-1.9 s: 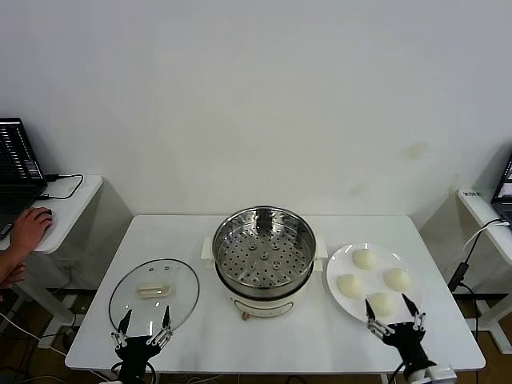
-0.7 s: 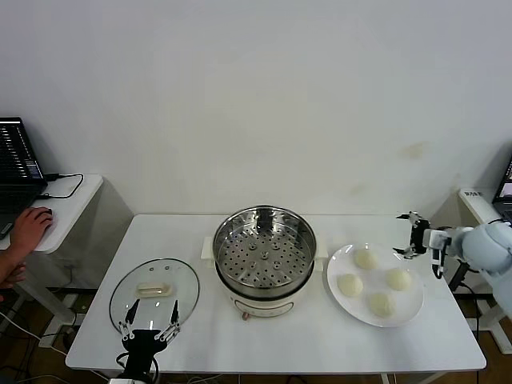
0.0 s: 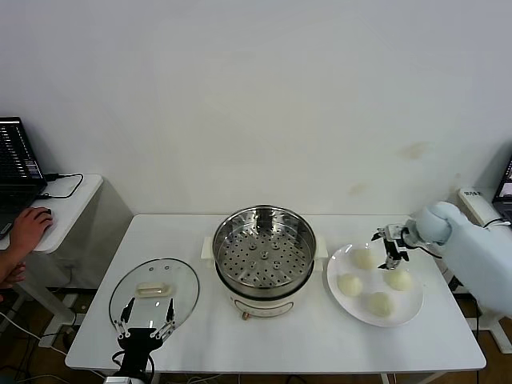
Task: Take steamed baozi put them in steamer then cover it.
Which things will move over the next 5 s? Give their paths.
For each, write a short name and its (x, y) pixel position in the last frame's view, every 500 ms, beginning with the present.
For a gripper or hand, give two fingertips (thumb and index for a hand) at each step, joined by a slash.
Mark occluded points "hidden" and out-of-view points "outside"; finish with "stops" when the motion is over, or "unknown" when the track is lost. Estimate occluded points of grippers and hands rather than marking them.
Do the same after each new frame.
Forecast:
white baozi: (365, 258) (365, 258) (365, 258) (366, 253) (360, 223) (315, 193) (288, 212) (261, 231) stops
robot's left gripper: (134, 281)/(172, 283) (133, 281)/(171, 282) (133, 282)/(171, 283) (132, 280)/(170, 281) (135, 277)/(173, 279) (129, 274)/(167, 275) (122, 273)/(162, 272) (122, 271)/(162, 271) (123, 269)/(163, 269) (126, 266)/(165, 267) (127, 266)/(166, 268)
robot's right gripper: (369, 233)/(376, 259) (365, 236)/(373, 260) (365, 240)/(371, 260) (368, 234)/(374, 252) (351, 183)/(358, 203) (284, 185)/(295, 203) (258, 210)/(275, 222) (253, 218)/(273, 227) (262, 196)/(286, 215) (337, 198)/(351, 229) (377, 243)/(387, 275)

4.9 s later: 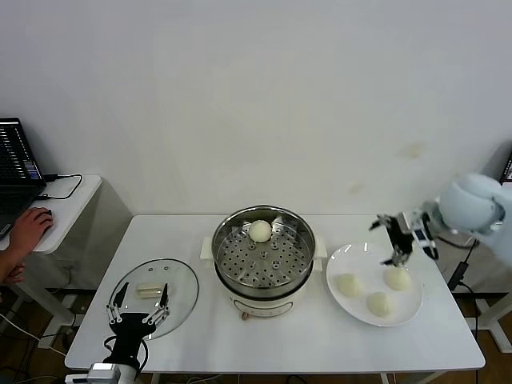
white baozi: (350, 285) (350, 285) (350, 285) (350, 285) (349, 284) (353, 277) (349, 233) (306, 217) (258, 233) (241, 247) (238, 251)
robot's left gripper: (128, 266)/(167, 267) (124, 268)/(163, 269) (121, 268)/(161, 268) (122, 269)/(162, 269) (122, 268)/(162, 268) (123, 266)/(162, 267) (125, 263)/(165, 264) (121, 261)/(161, 261) (119, 259)/(159, 259) stops
robot's right gripper: (376, 236)/(386, 268) (366, 257)/(375, 287) (349, 259)/(357, 287) (348, 265)/(356, 290) (348, 269)/(355, 288) (357, 256)/(363, 274) (354, 206)/(359, 227) (288, 197)/(292, 218) (249, 224)/(252, 244) (239, 232)/(241, 252) (244, 219)/(246, 248)

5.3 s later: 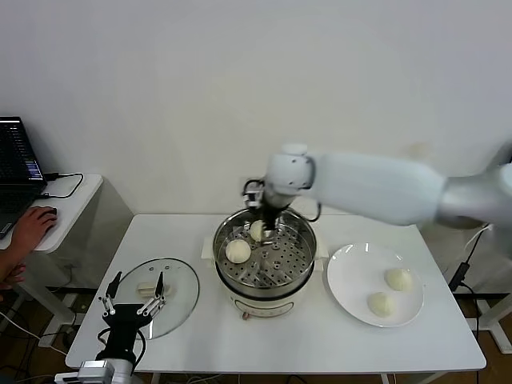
white baozi: (382, 304) (382, 304) (382, 304) (382, 304) (382, 304) (382, 304) (375, 282) (364, 246) (353, 210) (279, 221) (259, 257)
robot's right gripper: (272, 205)/(277, 235) (345, 217)/(356, 248) (379, 253)/(392, 284) (385, 276)/(398, 307) (384, 283)/(396, 314) (381, 285)/(390, 310) (381, 285)/(388, 304) (381, 251)/(387, 270) (333, 189)/(340, 209) (268, 212)/(281, 229) (253, 251)/(271, 261)

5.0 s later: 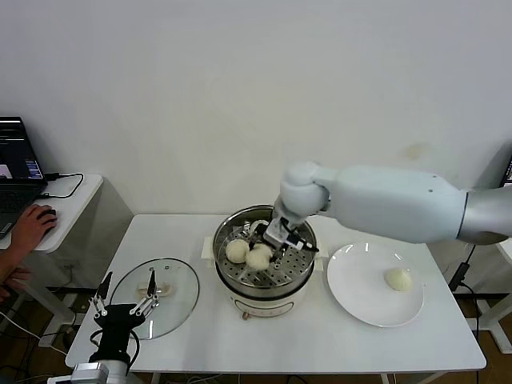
white baozi: (259, 257) (260, 271) stops
white baozi: (398, 278) (398, 278) (398, 278) (398, 278) (398, 278) (398, 278) (397, 278) (397, 274) (399, 258) (362, 253) (326, 249)
human hand on the left: (27, 268)/(31, 276) (17, 273)/(23, 284) outside outside outside outside outside outside outside outside outside
robot's left gripper: (111, 255)/(153, 254) (110, 255)/(153, 253) (109, 250)/(151, 249) (115, 247)/(157, 248) (122, 249)/(162, 250) (120, 249)/(161, 251) (121, 251)/(162, 252) (122, 251)/(163, 252) (123, 250)/(164, 252) (128, 248)/(168, 250) (126, 247)/(167, 248)
robot's right gripper: (253, 251)/(271, 261) (251, 264)/(276, 272) (261, 234)/(291, 249) (334, 204)/(354, 233) (388, 227)/(400, 257) (407, 244)/(414, 273) (401, 254)/(407, 281) (399, 260)/(403, 280) (398, 235)/(401, 253) (346, 190)/(347, 211) (294, 206)/(293, 226)

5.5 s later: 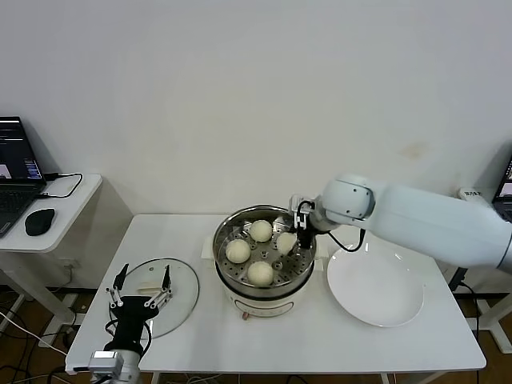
glass lid with cream handle: (154, 298) (154, 298) (154, 298) (154, 298) (154, 298) (154, 298) (154, 298) (154, 298) (152, 295) (147, 290) (138, 257)
robot's left gripper: (127, 247)/(168, 248) (127, 247)/(167, 248) (126, 247)/(167, 248) (127, 249)/(167, 250) (118, 248)/(157, 255) (130, 267)/(147, 286) (136, 260)/(145, 279) (147, 250)/(154, 269) (149, 246)/(156, 261) (146, 248)/(148, 251) (124, 215)/(125, 217)
robot's right gripper: (290, 229)/(290, 249) (290, 230)/(289, 254) (297, 208)/(292, 238) (320, 172)/(300, 199) (402, 200)/(367, 209) (467, 261)/(425, 258) (482, 286)/(438, 280) (477, 295)/(434, 288) (467, 297)/(425, 291) (458, 293)/(416, 288) (450, 289)/(409, 285)

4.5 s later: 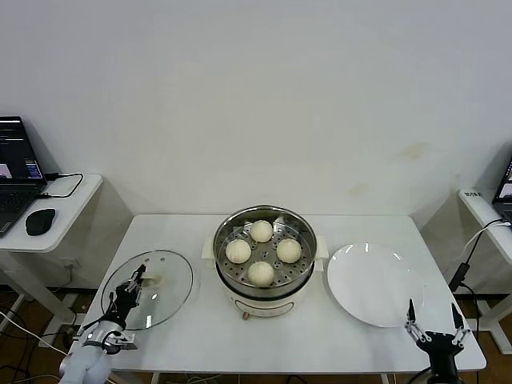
glass lid with cream handle: (147, 290) (138, 257) (167, 234) (213, 232) (252, 237) (264, 243) stops
robot's left gripper: (146, 248)/(148, 251) (124, 215)/(125, 217) (161, 187)/(162, 189) (220, 187)/(221, 189) (257, 189)/(258, 191) (265, 197)/(265, 199) (265, 201)/(265, 203) (263, 199)/(264, 205) (256, 197)/(263, 218) (194, 210)/(227, 229) (146, 256)/(183, 259)
robot's right gripper: (458, 293)/(416, 288) (450, 289)/(409, 285) (440, 287)/(399, 284) (439, 288)/(398, 285) (435, 290)/(394, 287) (430, 290)/(390, 288) (428, 290)/(388, 288) (425, 290)/(386, 288) (423, 291)/(384, 290) (418, 288)/(379, 288) (408, 295)/(370, 299)

